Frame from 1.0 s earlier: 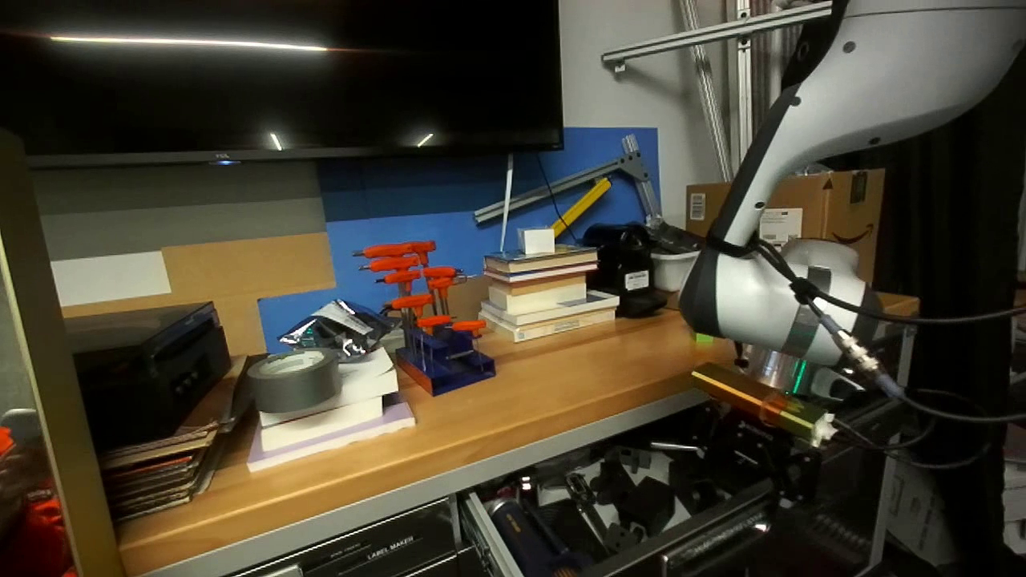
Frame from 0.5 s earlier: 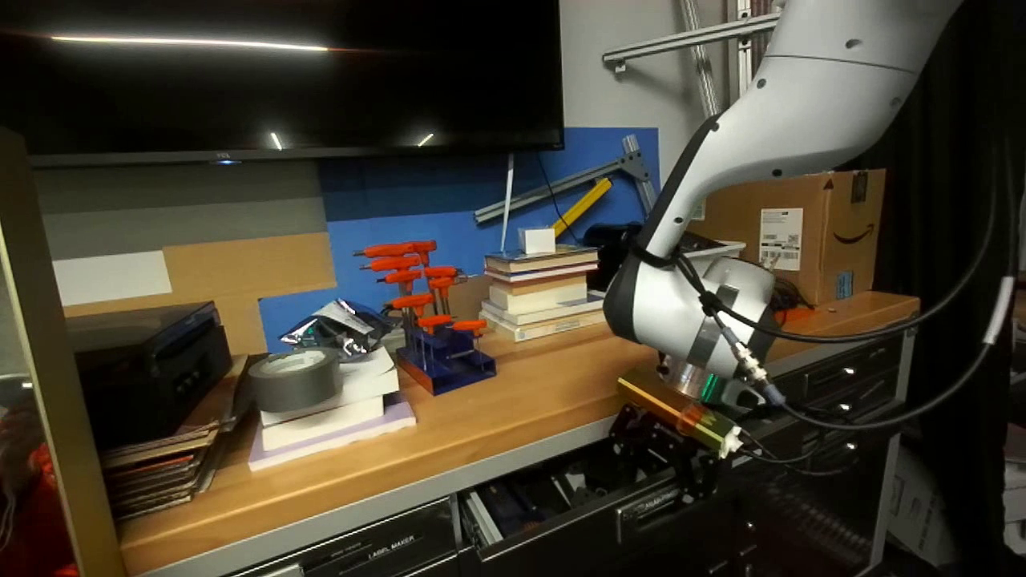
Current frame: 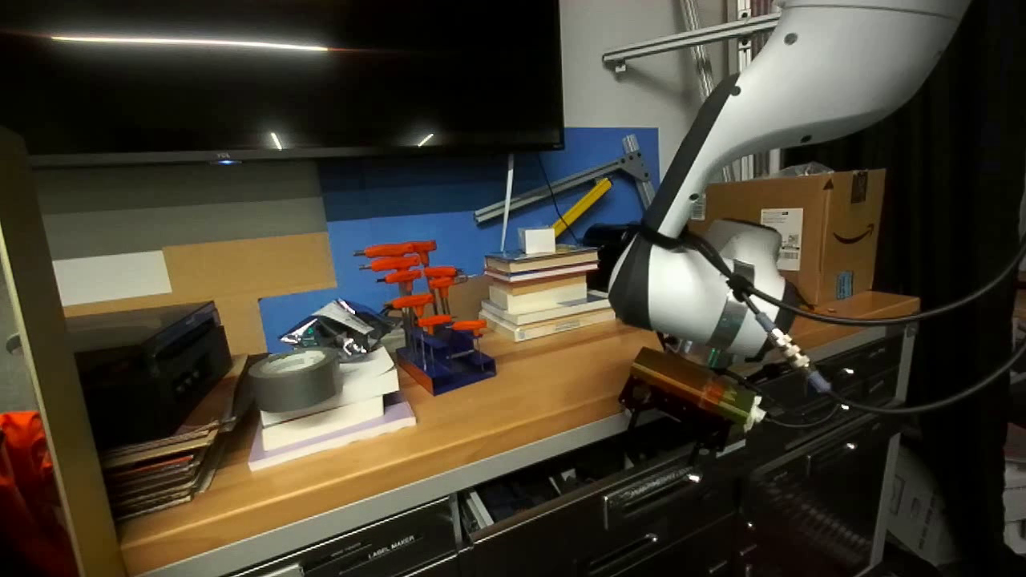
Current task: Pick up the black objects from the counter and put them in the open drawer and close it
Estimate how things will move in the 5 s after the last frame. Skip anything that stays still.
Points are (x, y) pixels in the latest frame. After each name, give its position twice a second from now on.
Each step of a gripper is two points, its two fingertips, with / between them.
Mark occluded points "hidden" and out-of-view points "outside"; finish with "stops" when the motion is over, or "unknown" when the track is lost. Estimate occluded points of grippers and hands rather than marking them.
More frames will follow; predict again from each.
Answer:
gripper: (687, 462)/(631, 434) (803, 461)/(733, 447) (849, 493)/(774, 499) (828, 529)/(753, 541) (771, 560)/(698, 555) (719, 553)/(656, 527) (660, 547)/(610, 511) (666, 546)/(615, 512) (760, 486)/(698, 473) (820, 400)/(752, 404) (900, 301)/(827, 313)

